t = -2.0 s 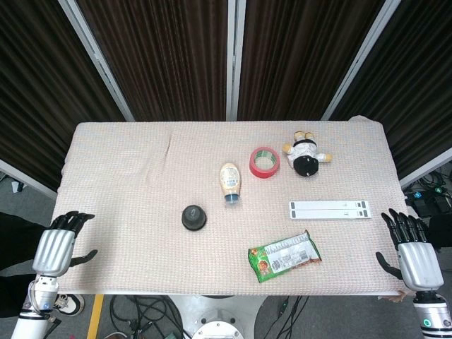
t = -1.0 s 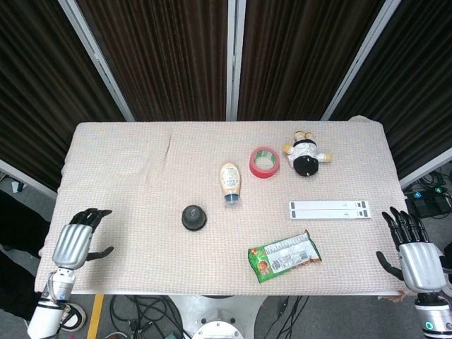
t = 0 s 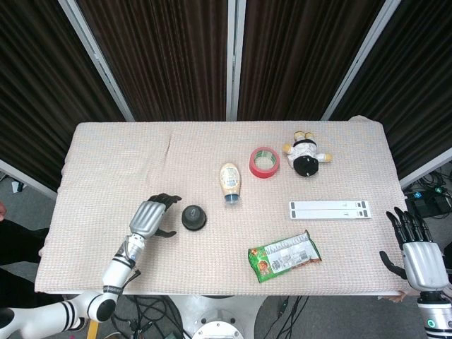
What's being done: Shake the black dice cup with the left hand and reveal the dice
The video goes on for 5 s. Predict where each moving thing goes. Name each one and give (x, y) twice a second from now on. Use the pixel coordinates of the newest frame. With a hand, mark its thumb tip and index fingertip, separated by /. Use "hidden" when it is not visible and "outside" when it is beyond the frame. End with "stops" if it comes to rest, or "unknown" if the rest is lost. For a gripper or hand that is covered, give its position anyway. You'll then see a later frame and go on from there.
black dice cup lid: (194, 217) (194, 217) (194, 217) (194, 217) (194, 217) (194, 217) (193, 216) (187, 202) (178, 154) (179, 186) (167, 136)
black dice cup base: (194, 219) (194, 219) (194, 219) (194, 219) (194, 219) (194, 219) (194, 218) (188, 205) (179, 156) (180, 189) (168, 137)
left robot hand: (176, 232)/(182, 198) (186, 233)/(192, 197) (190, 234)/(197, 198) (193, 234)/(200, 198) (194, 234)/(201, 198) (196, 233)/(202, 198) (196, 231)/(201, 201) (191, 218)/(194, 190) (185, 172)/(183, 139) (182, 203)/(186, 174) (179, 153)/(172, 119)

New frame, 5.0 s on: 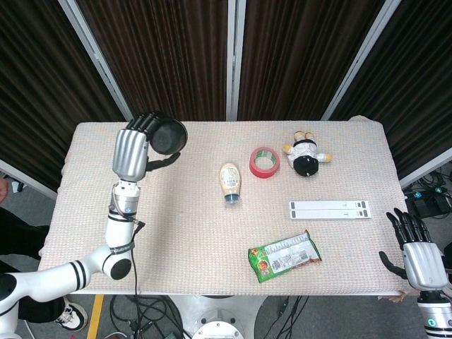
black dice cup lid: (167, 136) (186, 184) (187, 204) (197, 211) (153, 161) (168, 171) (184, 196) (189, 193) (160, 168) (191, 199) (176, 199)
black dice cup base: (168, 137) (186, 186) (188, 207) (198, 214) (154, 164) (169, 173) (186, 198) (190, 195) (161, 170) (192, 201) (177, 201)
left robot hand: (179, 153)/(172, 119) (186, 200)/(194, 170) (187, 221)/(197, 191) (195, 229)/(208, 198) (157, 177)/(157, 147) (170, 188)/(174, 156) (185, 214)/(193, 182) (191, 211)/(197, 179) (165, 184)/(166, 154) (193, 217)/(199, 185) (179, 215)/(183, 185)

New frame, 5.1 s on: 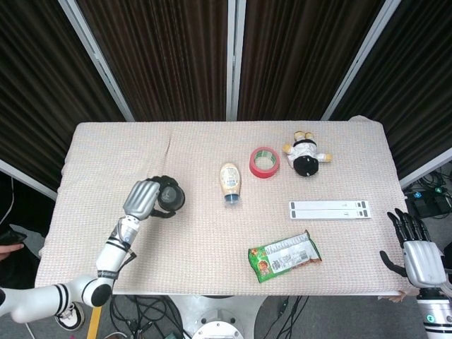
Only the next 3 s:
black dice cup lid: (170, 197) (178, 212) (182, 217) (183, 219) (182, 219) (174, 204) (161, 195)
black dice cup base: (172, 199) (180, 214) (183, 219) (184, 221) stops
left robot hand: (174, 213)/(177, 184) (181, 228)/(186, 199) (185, 233)/(191, 201) (186, 236)/(194, 199) (180, 233)/(193, 195) (172, 218)/(183, 180) (160, 209)/(167, 171)

